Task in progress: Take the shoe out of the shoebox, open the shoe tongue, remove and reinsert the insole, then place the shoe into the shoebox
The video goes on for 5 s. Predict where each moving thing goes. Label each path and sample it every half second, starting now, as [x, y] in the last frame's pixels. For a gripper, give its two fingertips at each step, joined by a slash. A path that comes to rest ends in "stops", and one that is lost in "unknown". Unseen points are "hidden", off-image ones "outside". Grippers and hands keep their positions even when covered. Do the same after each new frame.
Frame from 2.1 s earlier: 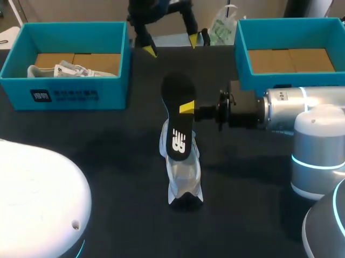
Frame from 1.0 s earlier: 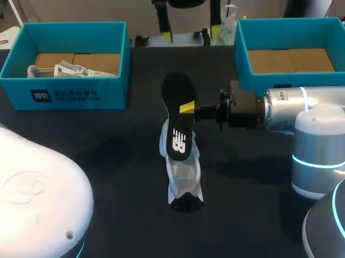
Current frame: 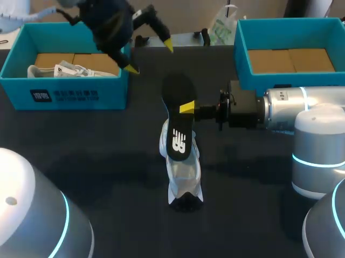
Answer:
robot's left gripper: [169, 51]/[139, 71] [156, 58]/[132, 81] [146, 68]/[131, 92] [142, 69]/[136, 93] [146, 74]/[149, 99] [167, 83]/[165, 106] [177, 93]/[175, 106] [180, 98]/[179, 106] [181, 101]/[180, 105] stops

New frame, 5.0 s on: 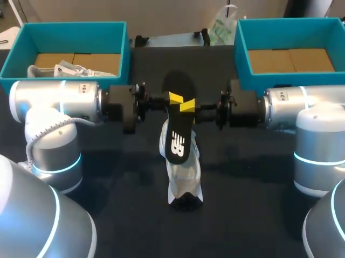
black insole: [178, 116] [175, 117] [171, 122] [171, 127] [170, 140] [167, 158] [164, 176] [164, 188] [172, 188] [177, 186] [177, 181]
robot's left gripper: [182, 102]/[182, 103] [178, 103]/[178, 104] [178, 108]/[177, 109] [174, 110]/[174, 111] [179, 126]/[179, 127] [175, 135]/[175, 137] [173, 165]/[173, 167] [171, 171]/[171, 173] [181, 175]/[181, 177] [185, 175]/[185, 177] [184, 170]/[184, 172]
robot's right gripper: [180, 110]/[180, 115] [194, 107]/[198, 119] [202, 114]/[207, 120] [205, 121]/[214, 115] [224, 138]/[228, 119] [228, 142]/[232, 121] [228, 170]/[226, 144] [229, 175]/[227, 149] [223, 183]/[219, 156] [217, 184]/[213, 159] [208, 184]/[205, 160]

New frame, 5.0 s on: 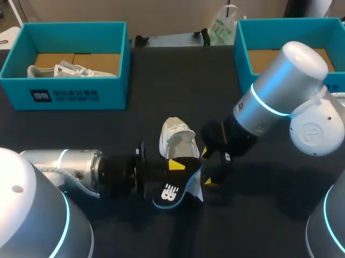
black insole: [177, 181] [175, 175] [177, 165] [175, 166] [171, 168] [167, 169] [170, 167] [171, 165] [174, 165] [178, 166] [181, 166]
robot's left gripper: [184, 170]/[184, 172] [183, 167]/[183, 169] [187, 162]/[187, 164] [184, 164]/[184, 166] [180, 166]/[180, 168] [177, 167]/[177, 169] [180, 165]/[180, 167] [180, 166]/[180, 168] [182, 165]/[182, 167] [185, 165]/[185, 167] [185, 164]/[185, 166]

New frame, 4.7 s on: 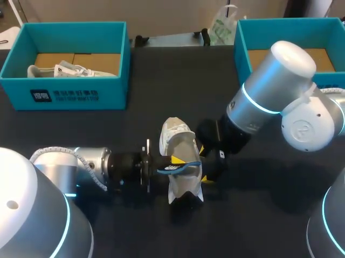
black insole: [180, 167] [183, 166] [184, 164] [183, 168] [184, 169] [183, 169] [182, 164] [183, 160] [183, 161] [183, 159] [182, 158]
robot's left gripper: [185, 165]/[185, 167] [185, 164]/[185, 166] [187, 163]/[187, 165] [186, 163]/[186, 167] [189, 162]/[188, 171] [190, 166]/[190, 169] [189, 166]/[189, 168] [191, 164]/[191, 166] [192, 161]/[191, 170] [193, 164]/[192, 171] [191, 168]/[191, 170]

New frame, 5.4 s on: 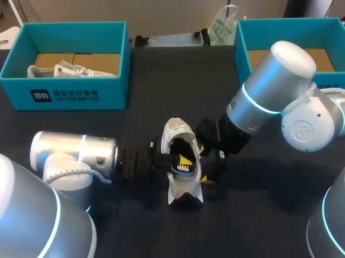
robot's left gripper: [191, 165]/[191, 167] [193, 159]/[192, 170] [193, 161]/[191, 170] [192, 168]/[191, 170] [192, 165]/[192, 166] [194, 160]/[193, 169] [192, 164]/[191, 170] [190, 168]/[190, 169] [192, 164]/[191, 172] [189, 165]/[187, 175] [185, 170]/[185, 172]

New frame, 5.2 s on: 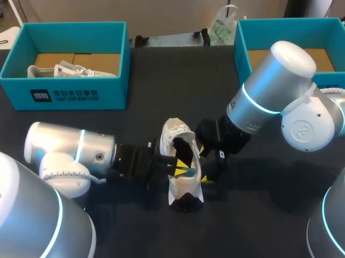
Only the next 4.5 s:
robot's left gripper: [186, 169]/[186, 170] [189, 161]/[186, 173] [186, 158]/[182, 171] [181, 156]/[174, 168] [171, 147]/[162, 157] [171, 142]/[161, 150] [169, 143]/[169, 143] [169, 139]/[168, 139] [173, 143]/[172, 143] [176, 147]/[175, 147]
robot's right gripper: [204, 182]/[202, 158] [204, 182]/[202, 158] [206, 181]/[203, 157] [230, 178]/[225, 154] [236, 174]/[231, 151] [265, 170]/[264, 147] [274, 174]/[273, 149] stops

